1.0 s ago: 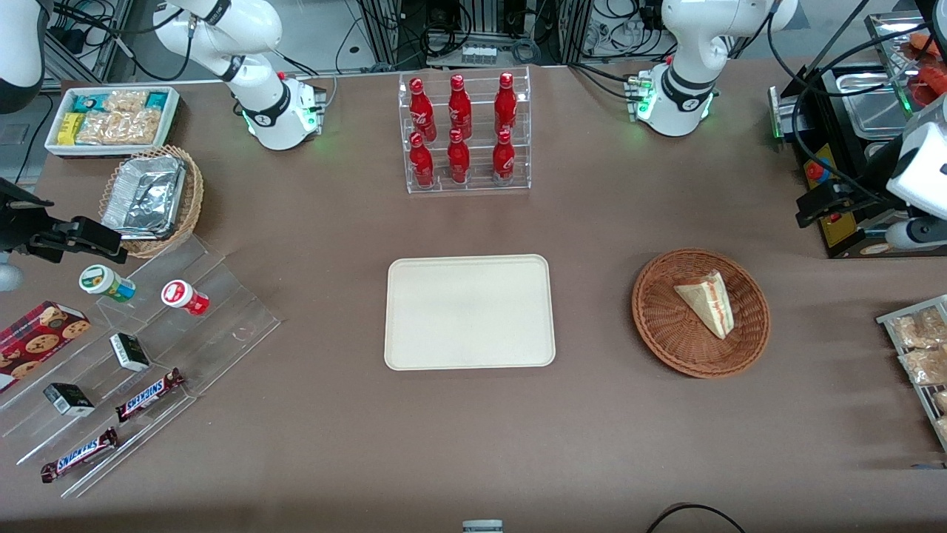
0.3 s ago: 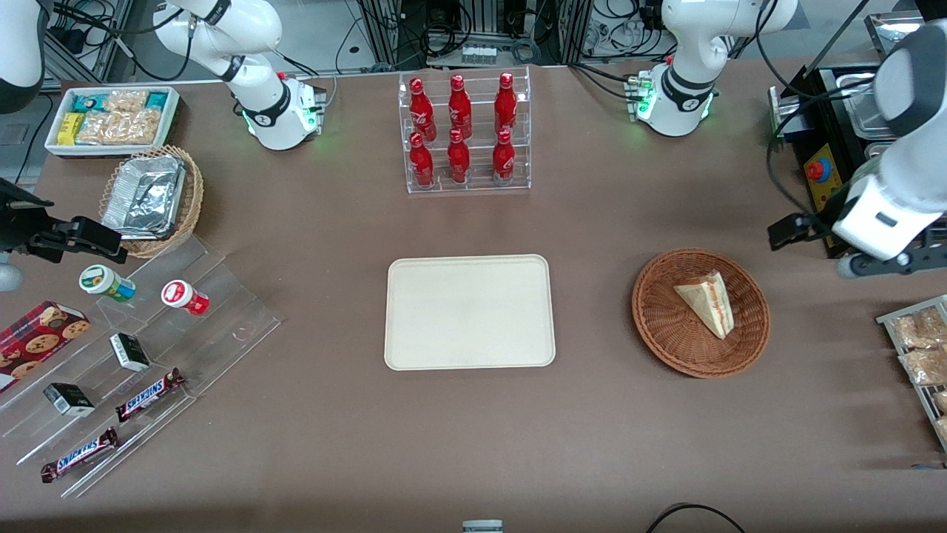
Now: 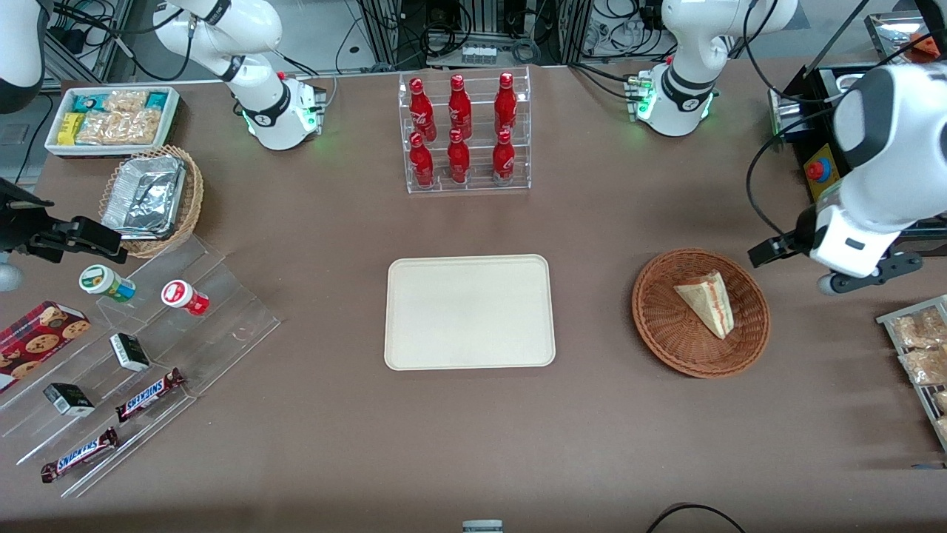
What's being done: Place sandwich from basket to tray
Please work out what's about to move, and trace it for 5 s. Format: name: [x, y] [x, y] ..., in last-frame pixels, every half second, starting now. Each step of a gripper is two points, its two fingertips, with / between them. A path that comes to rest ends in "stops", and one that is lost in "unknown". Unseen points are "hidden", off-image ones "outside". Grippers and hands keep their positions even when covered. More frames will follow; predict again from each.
triangular sandwich: [707, 302] [707, 302] [707, 302] [707, 302] [707, 302] [706, 302] [700, 298] [663, 293] [604, 292] [543, 299] [512, 306]
gripper: [755, 262]/[803, 246] [730, 274]/[768, 253] [715, 284]/[748, 261] [705, 294]/[737, 272] [699, 299]/[729, 278] [702, 295]/[713, 287] [699, 288]/[706, 284] [669, 276]/[675, 273] [597, 266]/[604, 265] [540, 276]/[546, 275] [513, 288]/[519, 288]

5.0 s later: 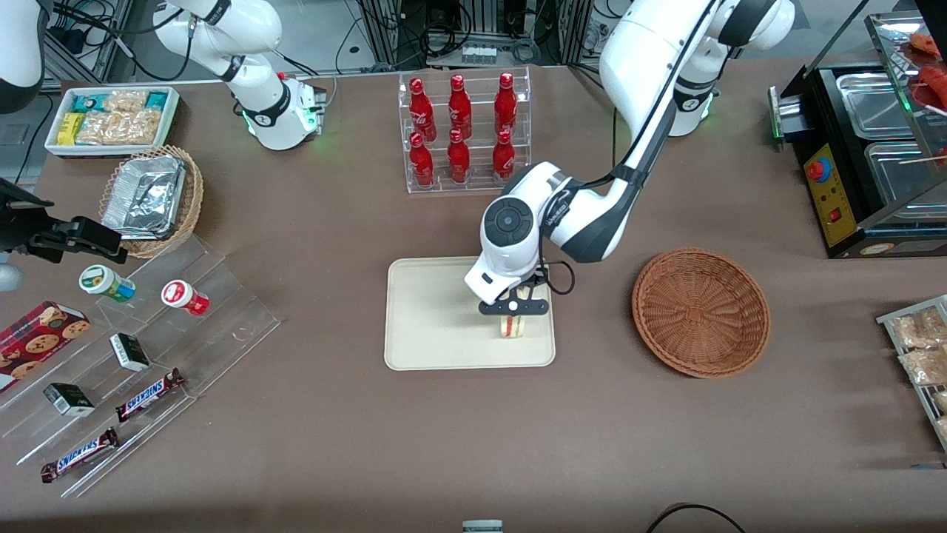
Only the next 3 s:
gripper: [512, 288]/[519, 288] [507, 294]/[513, 294] [500, 297]/[516, 297] [481, 300]/[522, 300] [512, 317]/[558, 314] [617, 328]/[667, 327] [696, 293]/[749, 291]

